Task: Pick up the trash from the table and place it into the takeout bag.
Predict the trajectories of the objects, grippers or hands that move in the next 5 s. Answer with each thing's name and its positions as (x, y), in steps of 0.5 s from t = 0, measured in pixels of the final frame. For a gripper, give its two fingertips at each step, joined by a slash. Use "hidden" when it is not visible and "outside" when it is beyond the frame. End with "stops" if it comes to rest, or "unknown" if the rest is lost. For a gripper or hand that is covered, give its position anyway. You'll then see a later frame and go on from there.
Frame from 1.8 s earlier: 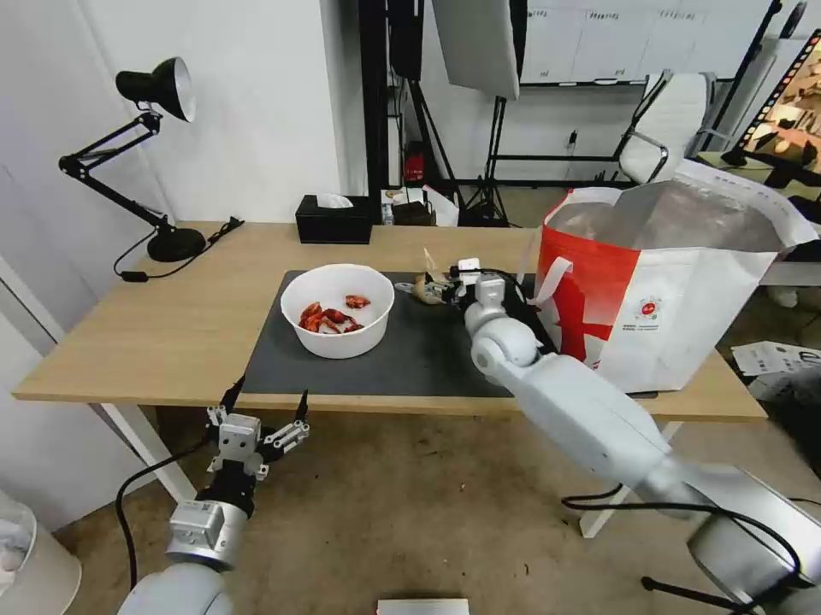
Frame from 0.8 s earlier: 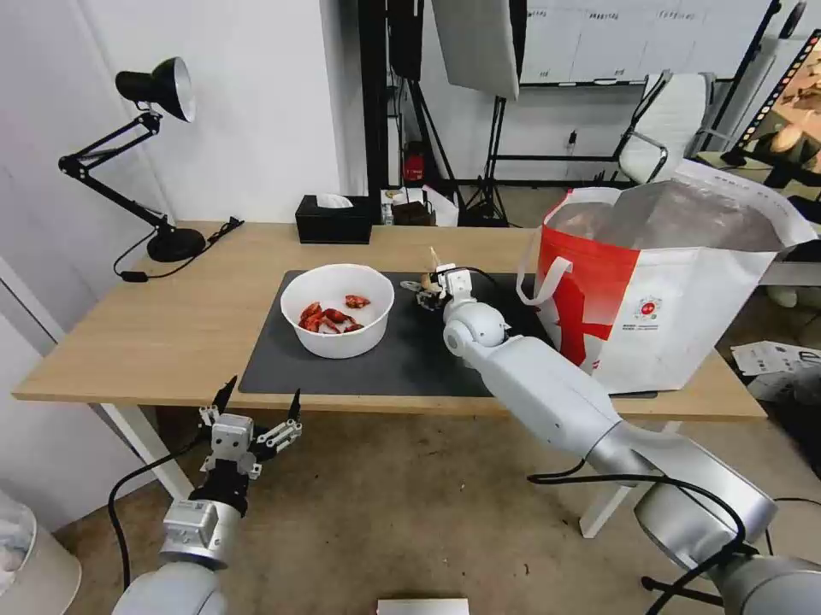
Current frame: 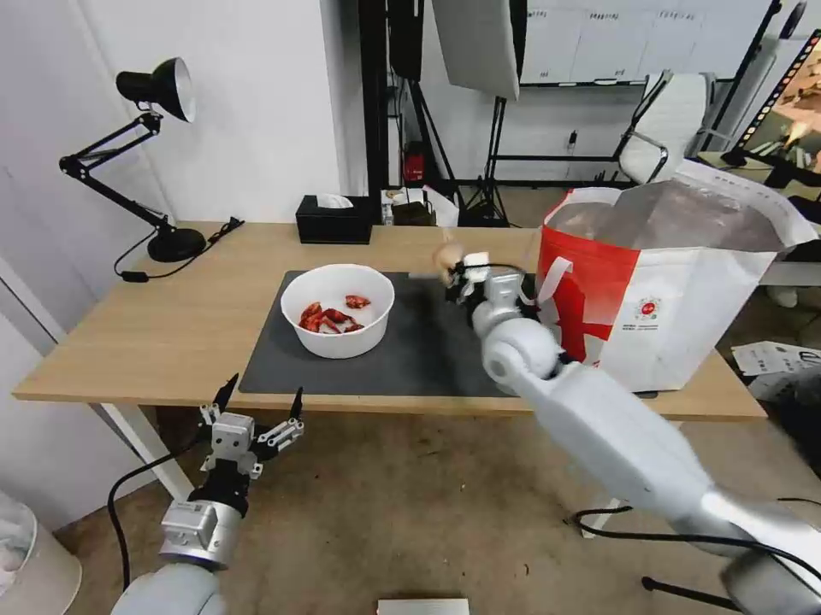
pear core: (449, 260) (576, 206) (652, 173) hidden hidden hidden hidden hidden hidden hidden hidden
robot's left gripper: (234, 378)/(301, 390) (237, 384)/(304, 395) (240, 384)/(307, 396) (243, 380)/(310, 394) (240, 372)/(308, 386) (224, 377)/(294, 392) (233, 379)/(301, 395) (233, 381)/(301, 396) (206, 312)/(265, 307) (237, 311)/(281, 297) (261, 305)/(304, 293)
robot's right gripper: (454, 264)/(453, 264) (562, 175)/(559, 175) (671, 198)/(656, 198) (689, 202)/(632, 200) (638, 180)/(571, 177) (567, 303)/(517, 320) (576, 391)/(526, 405) stops

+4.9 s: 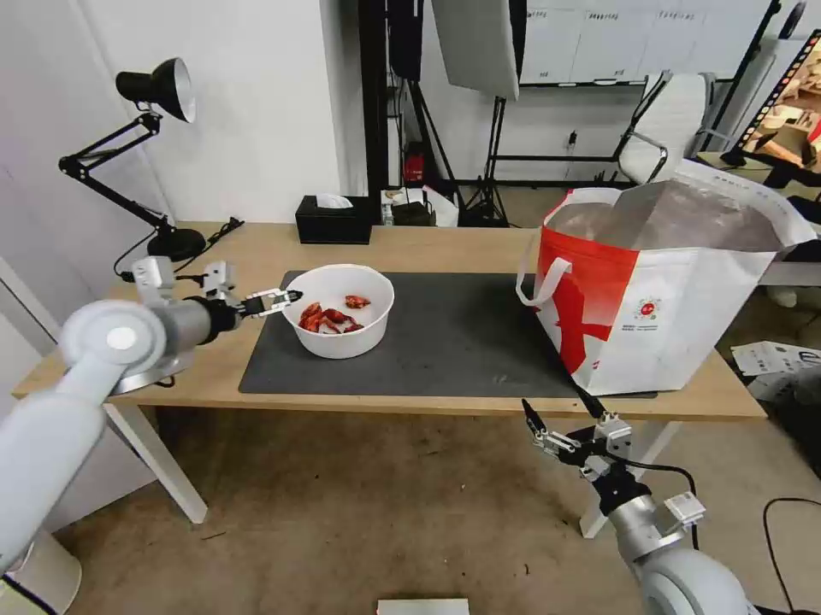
white bowl with crayfish shells: (337, 310) (337, 310) (337, 310) (337, 310) (337, 317) (381, 277) (454, 204) (531, 147) (607, 161) (606, 201) (597, 222)
robot's left gripper: (256, 304)/(299, 291) (265, 304)/(309, 293) (269, 312)/(313, 301) (278, 315)/(299, 311) (292, 312)/(292, 312) (288, 303)/(288, 303) (357, 200)/(357, 200) (471, 111)/(471, 111) (551, 135)/(551, 135) (570, 154)/(570, 154) (584, 134)/(622, 152)

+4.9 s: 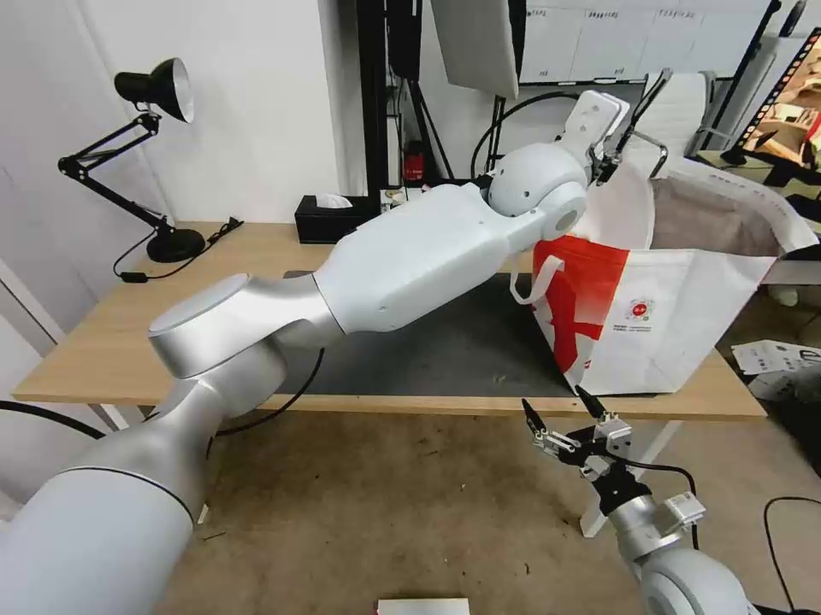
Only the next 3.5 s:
white bowl with crayfish shells: (598, 218) (596, 241) (595, 255) stops
robot's left gripper: (586, 136)/(617, 151) (517, 148)/(575, 173) (406, 237)/(460, 252) (336, 289)/(389, 296) (281, 320)/(339, 327) (238, 364)/(303, 371) (239, 393)/(302, 398) (247, 401)/(308, 403)

